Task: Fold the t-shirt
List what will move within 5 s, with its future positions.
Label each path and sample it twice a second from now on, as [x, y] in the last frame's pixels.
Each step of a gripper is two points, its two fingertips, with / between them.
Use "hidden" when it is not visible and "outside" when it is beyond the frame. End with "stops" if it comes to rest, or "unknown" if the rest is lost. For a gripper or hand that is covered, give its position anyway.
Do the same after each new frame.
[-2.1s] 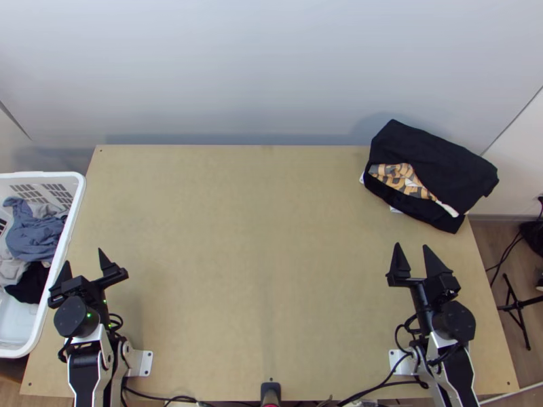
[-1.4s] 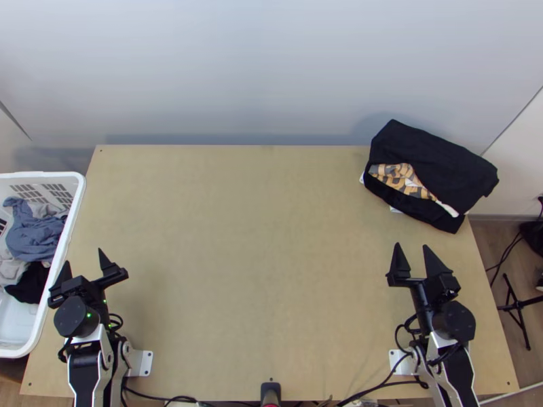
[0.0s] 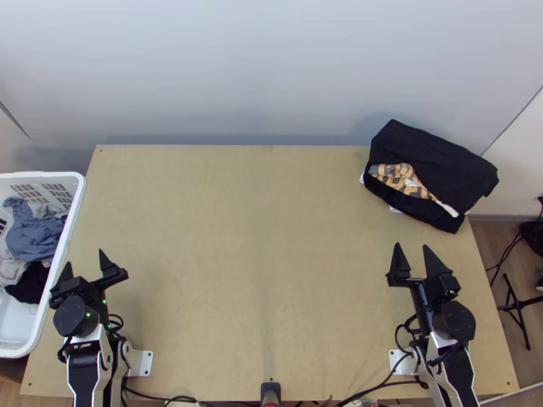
blue t-shirt: [34, 231] [34, 231] [34, 231] [34, 231] [34, 231] [34, 232] [29, 228] [61, 216] [120, 200] [176, 200] [222, 264]
robot's left gripper: [75, 263]/[107, 251] [47, 242]/[87, 233] [34, 223]/[70, 212] outside/[5, 209] outside/[19, 236] [22, 251]/[40, 237] [3, 222]/[3, 222] outside outside [157, 169]/[157, 169] [223, 232]/[223, 232]

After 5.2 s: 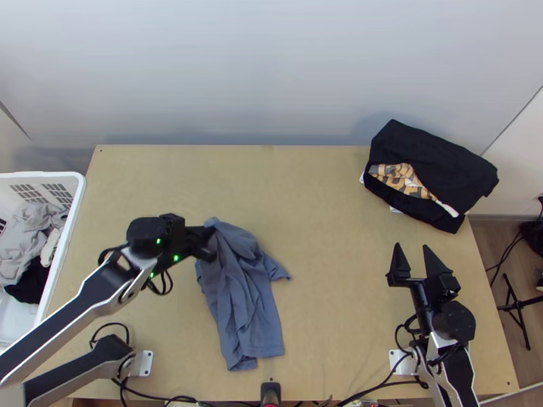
blue t-shirt: [240, 290] [218, 258] [141, 200] [146, 199] [210, 233] [218, 248] [237, 258] [253, 258] stops
robot's left gripper: [215, 229]/[215, 229] [186, 205]/[186, 205] [93, 145]/[93, 145] [93, 120]/[93, 120] [215, 242]/[215, 242] [258, 292]/[258, 292] [288, 275]/[305, 293] [267, 224]/[288, 238] [246, 240]/[270, 256] [172, 204]/[201, 206] [99, 235]/[130, 225]

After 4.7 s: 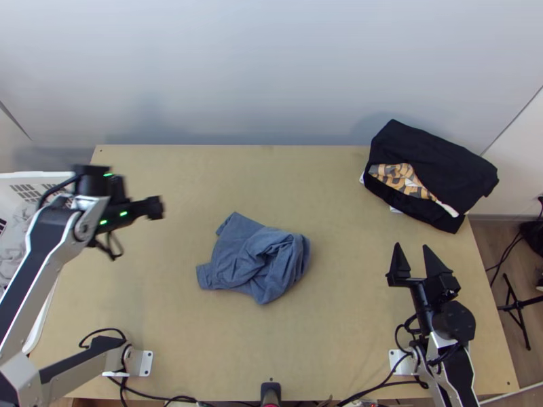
robot's left gripper: [132, 212]/[163, 207] [93, 246]/[124, 234] [111, 251]/[139, 241] [120, 254]/[148, 244] [120, 258]/[147, 247] stops
robot's right gripper: [394, 243]/[423, 245] [391, 243]/[420, 245] [374, 231]/[406, 226] [275, 188]/[308, 176] [213, 208]/[246, 203] [204, 243]/[235, 244] [198, 249]/[225, 247] [195, 242]/[221, 239] [200, 242]/[225, 239] [214, 241]/[228, 240] [225, 231]/[225, 230]

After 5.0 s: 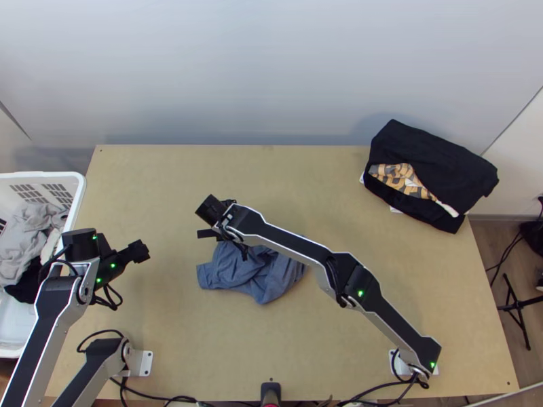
blue t-shirt: [256, 259] [256, 259] [256, 259] [256, 259] [249, 256] [257, 232] [268, 224] [269, 228] [269, 229] [270, 231] [274, 249]
robot's left gripper: [121, 260]/[147, 247] [121, 259]/[147, 247] [121, 259]/[148, 247] [122, 258]/[148, 246] [122, 258]/[148, 245] [130, 253]/[156, 242] [150, 244]/[176, 237] [158, 238]/[184, 233] [162, 231]/[188, 226] [162, 229]/[188, 225] [185, 211]/[211, 211]
robot's right gripper: [225, 231]/[225, 230] [218, 235]/[230, 233] [214, 239]/[227, 237] [217, 243]/[224, 242] [218, 225]/[219, 225] [242, 173]/[242, 173] [272, 188]/[273, 188] [293, 231]/[294, 231] [295, 238]/[301, 238] [298, 250]/[298, 250] [301, 304]/[302, 304]

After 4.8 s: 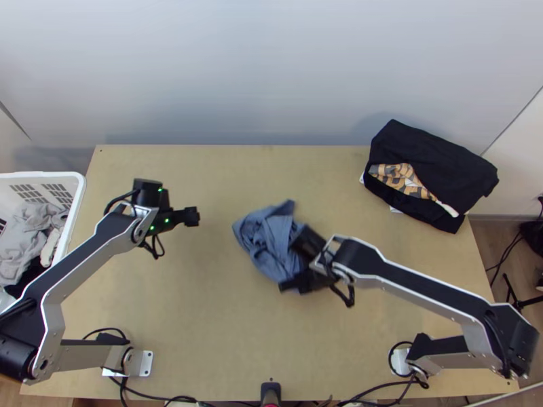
blue t-shirt: [273, 246] [274, 253] [274, 251] [275, 250] [274, 249] [267, 241] [251, 240] [248, 244] [245, 248] stops
robot's left gripper: [172, 218]/[198, 216] [222, 214]/[247, 218] [259, 220]/[281, 228] [264, 226]/[285, 237] [270, 226]/[270, 226] [235, 194]/[235, 194] [196, 187]/[196, 187] [168, 200]/[168, 200] [147, 216]/[147, 216] [154, 221]/[174, 216] [181, 215]/[202, 230]
robot's right gripper: [298, 288]/[298, 288] [297, 301]/[297, 301] [298, 295]/[299, 295] [298, 292]/[298, 292] [298, 292]/[298, 292] [301, 289]/[302, 288] [304, 287]/[305, 287] [309, 283]/[309, 283] [330, 269]/[331, 269] [338, 266]/[339, 266] [337, 264]/[338, 264]

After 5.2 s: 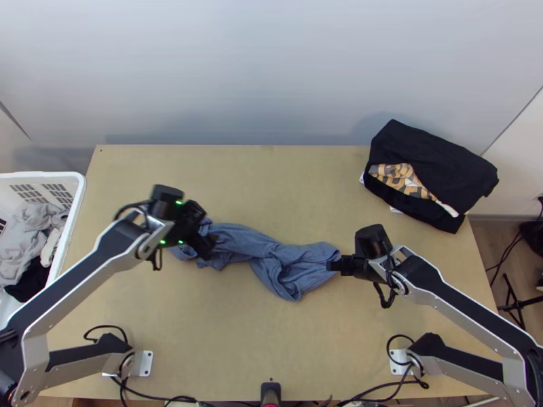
blue t-shirt: [244, 251] [244, 250] [245, 249] [249, 245] [256, 226] [256, 203] [251, 179] [246, 154] [221, 166] [229, 196] [242, 226]
robot's left gripper: [201, 220]/[219, 240] [227, 226]/[237, 250] [244, 234]/[250, 254] [258, 229]/[258, 229] [255, 194]/[255, 195] [247, 181]/[247, 182] [213, 123]/[213, 123] [142, 70]/[142, 70] [51, 74]/[51, 74] [159, 165]/[160, 165] [218, 166]/[218, 166]
robot's right gripper: [337, 263]/[337, 263] [338, 262]/[339, 262] [339, 258]/[340, 258] [338, 262]/[339, 263] [341, 250]/[341, 250] [368, 199]/[368, 200] [401, 159]/[401, 159] [422, 142]/[422, 142] [420, 149]/[421, 149] [379, 195]/[379, 195] [370, 223]/[371, 224]

